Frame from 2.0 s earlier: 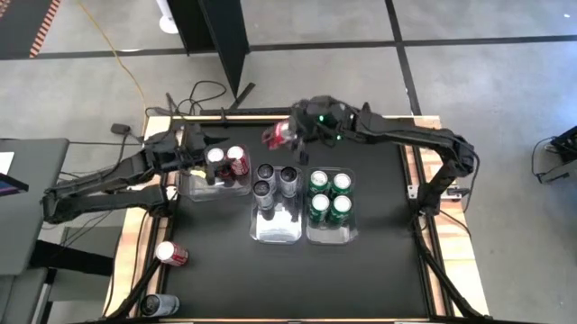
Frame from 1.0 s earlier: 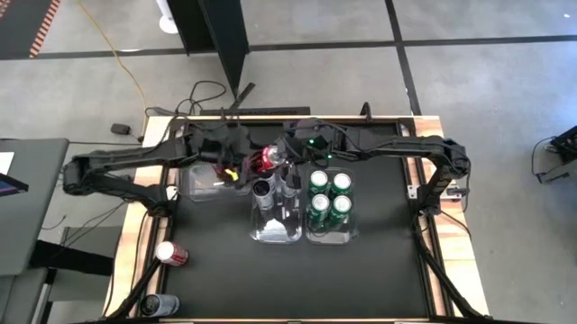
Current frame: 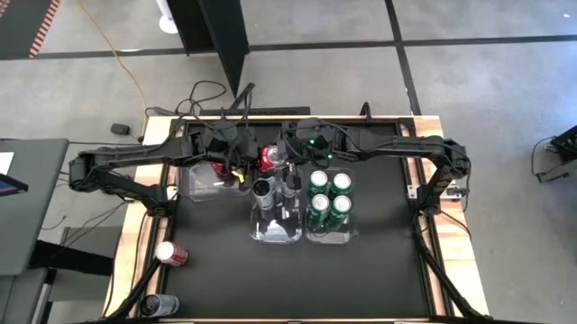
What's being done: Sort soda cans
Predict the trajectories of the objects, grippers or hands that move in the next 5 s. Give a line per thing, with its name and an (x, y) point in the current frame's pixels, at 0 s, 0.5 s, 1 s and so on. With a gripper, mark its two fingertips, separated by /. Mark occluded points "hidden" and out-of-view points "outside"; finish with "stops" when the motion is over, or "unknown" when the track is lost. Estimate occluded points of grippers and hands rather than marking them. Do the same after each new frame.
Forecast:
red soda can: (268, 157) (250, 152) (242, 159) (235, 166) (231, 168) (230, 168) (230, 167) (230, 166) (228, 167) (215, 154) (204, 151)
left gripper: (265, 168)/(269, 148) (248, 165)/(252, 145) (243, 171)/(242, 151) (239, 178)/(233, 158) (237, 181)/(229, 160) (237, 181)/(228, 160) (238, 180)/(228, 159) (237, 179)/(227, 159) (236, 179)/(225, 159) (227, 165)/(209, 151) (218, 159)/(197, 148)
right gripper: (276, 173)/(268, 145) (277, 171)/(270, 143) (257, 169)/(251, 151) (237, 167)/(233, 159) (227, 166)/(224, 162) (225, 165)/(222, 161) (224, 165)/(222, 160) (231, 159)/(229, 155) (244, 157)/(242, 154) (251, 159)/(250, 155) (254, 157)/(252, 154)

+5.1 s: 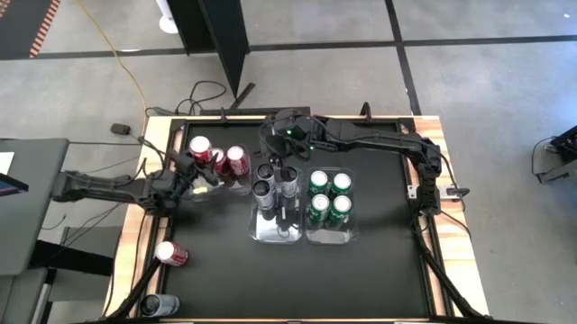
red soda can: (202, 151) (203, 158) (204, 165) (205, 167) (210, 171) (216, 172) (220, 171) (219, 170) (221, 172) stops
left gripper: (216, 158)/(195, 148) (216, 166)/(195, 155) (215, 174)/(196, 161) (216, 176)/(197, 163) (222, 181)/(204, 165) (225, 183)/(211, 166) (228, 183)/(215, 165) (227, 182)/(214, 164) (229, 183)/(217, 165) stops
right gripper: (254, 157)/(252, 153) (256, 161)/(254, 157) (258, 166)/(256, 162) (254, 172)/(252, 168) (245, 173)/(243, 169) (228, 173)/(226, 169) (225, 173)/(224, 170) (225, 171)/(224, 167) (223, 170)/(221, 166) (222, 171)/(221, 167) (227, 167)/(225, 163)

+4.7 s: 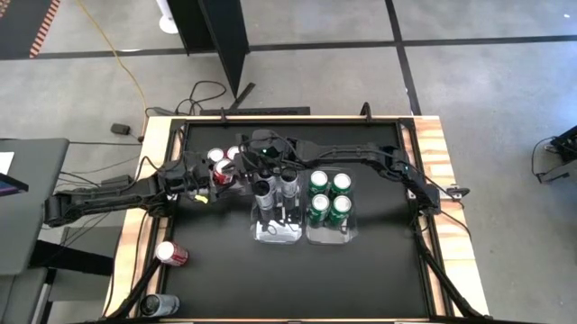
right gripper: (223, 172)/(221, 168) (230, 164)/(228, 160) (236, 171)/(231, 155) (240, 175)/(231, 153) (239, 176)/(230, 153) (238, 176)/(230, 153) (238, 176)/(230, 153) (238, 176)/(230, 153) (238, 175)/(230, 153) stops

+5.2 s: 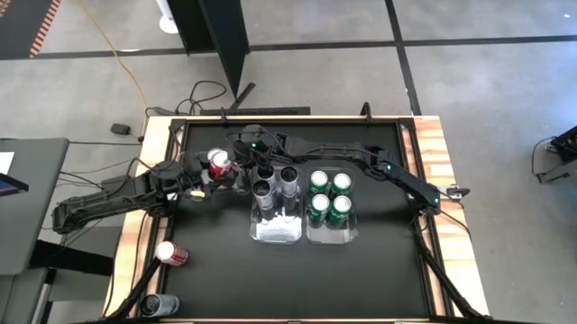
red soda can: (220, 167) (219, 166) (225, 167) (231, 170) (234, 171) (234, 171) (236, 170) (238, 170) (238, 170) (239, 173) (240, 176)
left gripper: (228, 181)/(214, 162) (229, 179)/(214, 161) (230, 182)/(219, 163) (229, 182)/(222, 162) (226, 178)/(223, 160) (221, 172)/(220, 163) (227, 168)/(226, 164) (233, 165)/(232, 162) (234, 165)/(233, 161) (234, 167)/(233, 163) (236, 170)/(235, 166)
right gripper: (238, 171)/(231, 151) (238, 169)/(231, 150) (240, 171)/(233, 152) (242, 175)/(235, 157) (243, 177)/(235, 159) (243, 177)/(235, 159) (244, 176)/(237, 158) (246, 176)/(239, 158) (246, 176)/(239, 158) (247, 177)/(239, 161) (247, 180)/(238, 164)

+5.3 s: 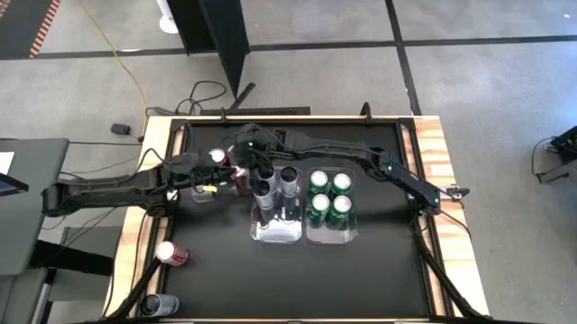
left gripper: (236, 172)/(235, 168) (232, 167)/(231, 164) (216, 194)/(219, 186) (199, 221)/(208, 208) (181, 239)/(195, 227) (162, 252)/(183, 243) (160, 261)/(183, 250) (165, 264)/(183, 248) (169, 267)/(183, 245) stops
right gripper: (248, 181)/(238, 166) (251, 173)/(240, 157) (246, 195)/(235, 176) (242, 216)/(230, 195) (237, 232)/(227, 208) (233, 243)/(225, 217) (235, 253)/(227, 227) (238, 260)/(230, 235) (240, 268)/(232, 242) (242, 271)/(234, 246) (244, 274)/(235, 249)

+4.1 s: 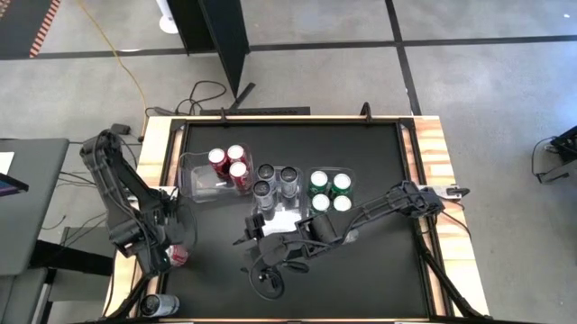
red soda can: (171, 254) (172, 254) (173, 255) (173, 255) (180, 243) (197, 206) (209, 173) (217, 174) (221, 176) stops
left gripper: (170, 267)/(183, 245) (172, 267)/(182, 245) (174, 267)/(182, 246) (176, 267)/(181, 246) (181, 255)/(188, 235) (196, 218)/(202, 198) (209, 187)/(211, 166) (218, 188)/(218, 167) (223, 190)/(223, 169) stops
right gripper: (241, 269)/(233, 244) (242, 272)/(234, 246) (244, 274)/(235, 249) (245, 276)/(236, 250) (246, 271)/(237, 246) (251, 273)/(242, 247) (263, 285)/(254, 260) (275, 295)/(267, 269) (284, 305)/(277, 279) stops

